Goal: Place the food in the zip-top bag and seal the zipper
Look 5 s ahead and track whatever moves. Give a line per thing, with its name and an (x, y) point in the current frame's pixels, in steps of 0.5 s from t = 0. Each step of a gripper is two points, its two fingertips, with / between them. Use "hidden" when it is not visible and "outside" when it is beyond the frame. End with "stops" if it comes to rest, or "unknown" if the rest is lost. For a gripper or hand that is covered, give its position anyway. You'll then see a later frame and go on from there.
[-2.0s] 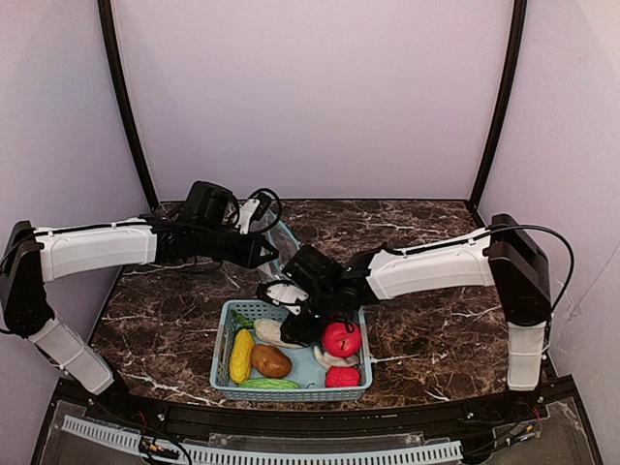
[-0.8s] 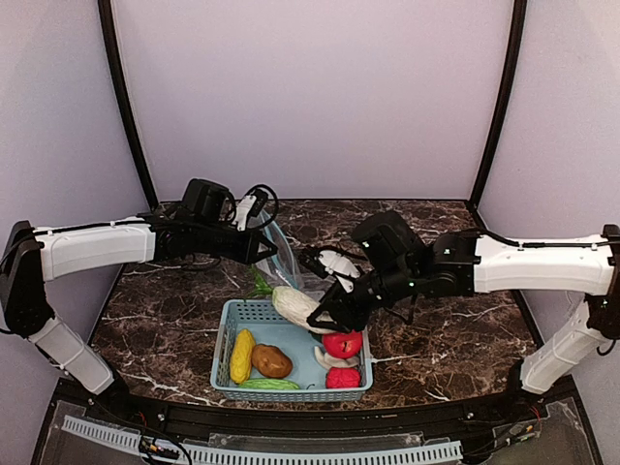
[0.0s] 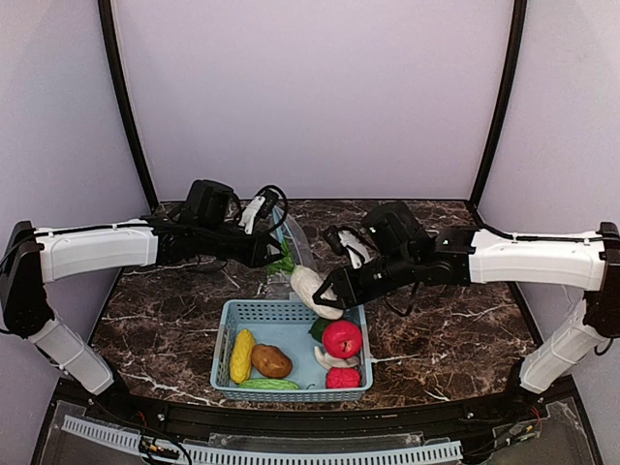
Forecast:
white radish with green leaves: (312, 289) (315, 278) (318, 267) (315, 263) (309, 261) (303, 265) (296, 280) (295, 278) (303, 260) (299, 259) (301, 264)
clear zip-top bag with blue zipper: (290, 252) (291, 257) (293, 262) (296, 261) (299, 259) (303, 257) (301, 259) (299, 258) (296, 245) (291, 242) (294, 247)
robot's left gripper: (287, 253)/(288, 253) (289, 255)/(290, 255) (298, 265)/(298, 266) (303, 272)/(303, 272) (306, 271)/(306, 271) (307, 263)/(307, 263) (303, 258)/(303, 258) (295, 251)/(296, 251) (291, 248)/(292, 248) (276, 235)/(276, 235) (266, 239)/(280, 238)
robot's right gripper: (316, 298)/(329, 295) (319, 287)/(334, 286) (322, 273)/(336, 272) (316, 268)/(329, 265) (304, 258)/(316, 254) (300, 263)/(316, 257) (302, 262)/(322, 254) (318, 260)/(337, 255) (317, 266)/(317, 266) (307, 250)/(307, 250) (312, 258)/(312, 258)

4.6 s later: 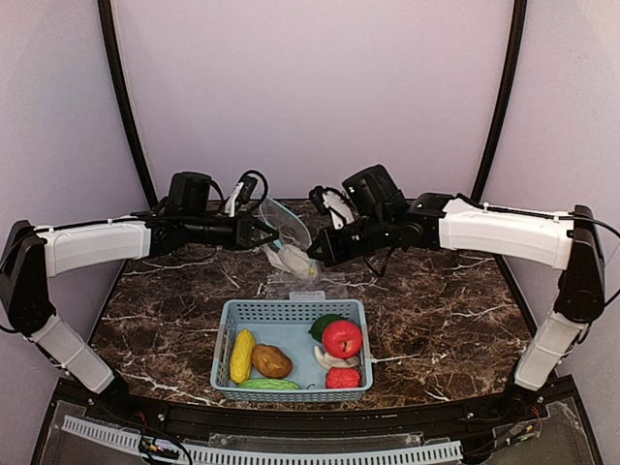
white radish with green leaves: (296, 261) (303, 265) (295, 273) (291, 278) (290, 280) (290, 281) (292, 281) (294, 280) (287, 277) (288, 274) (287, 268)
clear zip-top bag with blue zipper: (290, 242) (296, 249) (290, 257) (284, 266) (283, 269) (284, 271) (283, 271) (283, 269) (280, 266) (284, 266) (287, 265)
robot's left gripper: (276, 235)/(277, 235) (256, 236)/(277, 236) (240, 211)/(266, 224) (244, 216)/(260, 228) (246, 219)/(260, 231) (246, 224)/(259, 239) (244, 234)/(252, 244) (248, 239)/(250, 241) (254, 239)/(255, 240) (257, 239)/(257, 240) (261, 241)/(261, 242)
robot's right gripper: (309, 254)/(309, 254) (312, 260)/(313, 260) (311, 269)/(312, 269) (309, 275)/(310, 275) (307, 279)/(308, 278) (308, 278)/(309, 278) (309, 278)/(309, 277) (309, 274)/(310, 273) (296, 276)/(321, 265) (294, 273)/(321, 265) (305, 277)/(325, 272)

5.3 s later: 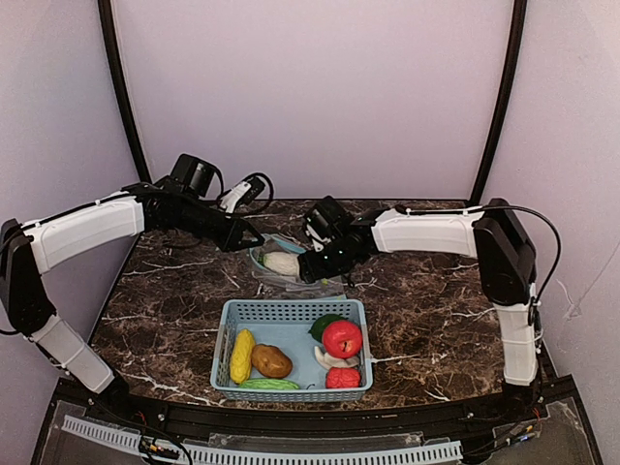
white radish with green leaves: (287, 264) (289, 275) (290, 282) (287, 278) (298, 274) (319, 280) (321, 286) (301, 283) (274, 274) (265, 270) (270, 272)
clear zip-top bag with blue zipper: (289, 264) (289, 268) (290, 271) (292, 271) (297, 267) (306, 264) (309, 269) (296, 267) (276, 259) stops
robot's left gripper: (261, 240)/(262, 241) (254, 236)/(254, 236) (259, 247)/(260, 247) (262, 245)/(263, 245) (259, 241)/(259, 241) (259, 235)/(260, 236) (277, 246)/(277, 246) (254, 237)/(254, 237) (244, 227)/(245, 227) (241, 240)/(242, 240) (243, 243)/(244, 243)
robot's right gripper: (303, 276)/(329, 269) (293, 260)/(327, 249) (296, 276)/(329, 261) (303, 281)/(335, 267) (304, 281)/(336, 268) (292, 240)/(325, 229) (287, 257)/(317, 241) (290, 237)/(318, 220) (325, 264)/(356, 250) (329, 349)/(366, 327) (330, 356)/(367, 332)

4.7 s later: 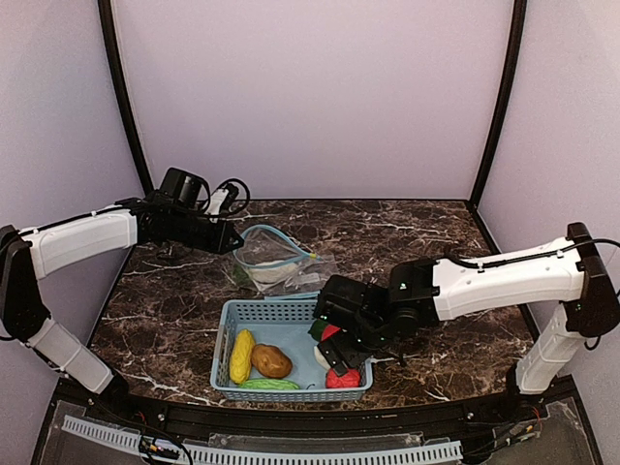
round red tomato: (340, 340) hidden hidden hidden (343, 286) (288, 255) (269, 246) (272, 253) (286, 258) (283, 263) (284, 264)
robot's right gripper: (328, 359)/(366, 334) (327, 353)/(363, 329) (324, 351)/(356, 329) (327, 349)/(357, 329) (333, 303)/(364, 285) (273, 252)/(299, 240) (260, 250)/(284, 240) (264, 263)/(288, 252) (275, 263)/(305, 248) (269, 261)/(303, 246) (266, 237)/(301, 222)

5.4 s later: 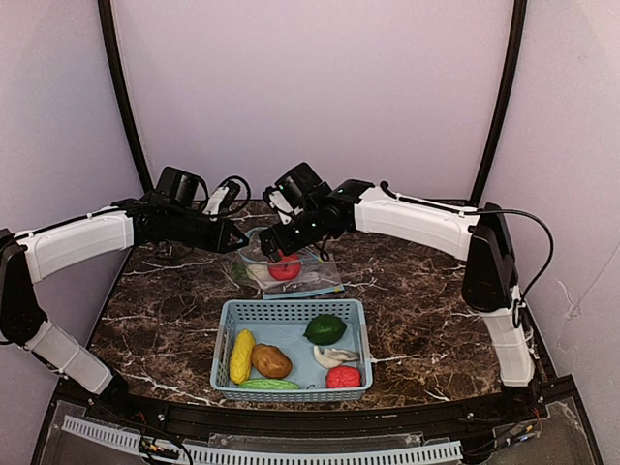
round red tomato: (284, 264) (284, 268) (288, 268) (292, 267) (296, 266) (295, 266) (294, 266) (294, 266) (294, 266) (294, 266) hidden
brown potato: (271, 361) (271, 361) (271, 361) (271, 361) (271, 361) (271, 361) (271, 361) (271, 361) (273, 361) (283, 350) (287, 282)
robot's right gripper: (265, 250)/(299, 234) (268, 259)/(300, 241) (278, 262)/(311, 244) (280, 264)/(312, 247) (265, 214)/(300, 201) (282, 270)/(314, 244) (265, 348)/(294, 320) (265, 366)/(291, 341) (259, 370)/(282, 349) (271, 361)/(291, 344) (285, 278)/(306, 264)

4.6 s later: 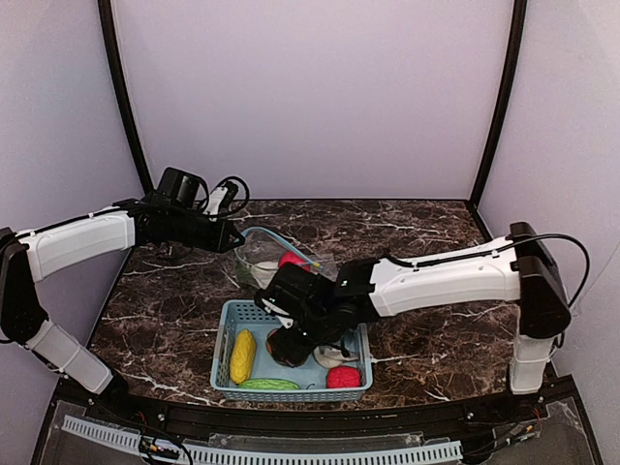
brown potato: (286, 347) (287, 266) (268, 252) (259, 247) (258, 257) (258, 266) stops
bumpy green cucumber: (269, 386) (269, 386) (269, 386) (269, 386) (269, 386) (269, 386) (269, 386) (269, 386) (269, 386) (268, 385) (274, 363)
robot's right gripper: (276, 353)/(297, 336) (280, 272)/(300, 258) (264, 259)/(280, 242) (256, 256)/(270, 240) (249, 258)/(268, 238) (250, 259)/(270, 238) (265, 240)/(287, 220) (271, 343)/(285, 316) (267, 382)/(278, 356) (267, 390)/(275, 363) (278, 366)/(288, 345)

